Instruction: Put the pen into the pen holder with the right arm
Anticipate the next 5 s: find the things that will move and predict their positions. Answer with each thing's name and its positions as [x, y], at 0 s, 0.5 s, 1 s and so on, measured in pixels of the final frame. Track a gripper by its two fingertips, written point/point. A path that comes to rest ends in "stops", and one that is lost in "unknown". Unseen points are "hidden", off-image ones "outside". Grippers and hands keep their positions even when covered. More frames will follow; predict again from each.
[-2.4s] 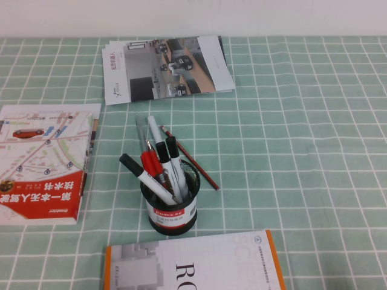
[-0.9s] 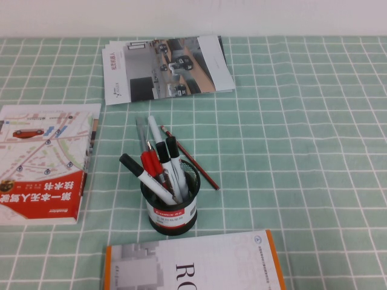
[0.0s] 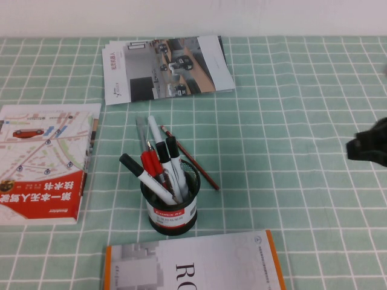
red pencil: [190, 158] [190, 158] [190, 158] [190, 158] [190, 158] [190, 158] [190, 158] [192, 156] [196, 153] [203, 152] [214, 111]
robot's right gripper: [350, 149]/[350, 149] [267, 142]/[267, 142] [206, 142]/[216, 135] [189, 164]/[203, 154] [188, 165]/[202, 155] [188, 152]/[202, 143] [195, 159]/[209, 150] [192, 164]/[205, 156] [201, 159]/[203, 158] [207, 157]/[208, 156] [224, 119]/[226, 118]

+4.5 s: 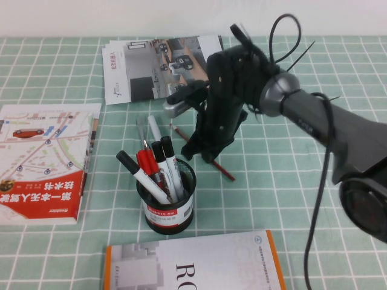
red pencil: [203, 152] [214, 111] [211, 84] [190, 86] [171, 126] [157, 156] [154, 164] stops
robot's right gripper: [207, 157]/[208, 156] [224, 119]/[226, 118] [227, 94]/[229, 93] [181, 117]/[182, 115] [166, 158]/[167, 157] [165, 173]/[172, 166] [171, 168]/[182, 156] [257, 154]/[257, 154] [307, 173]/[307, 173] outside outside

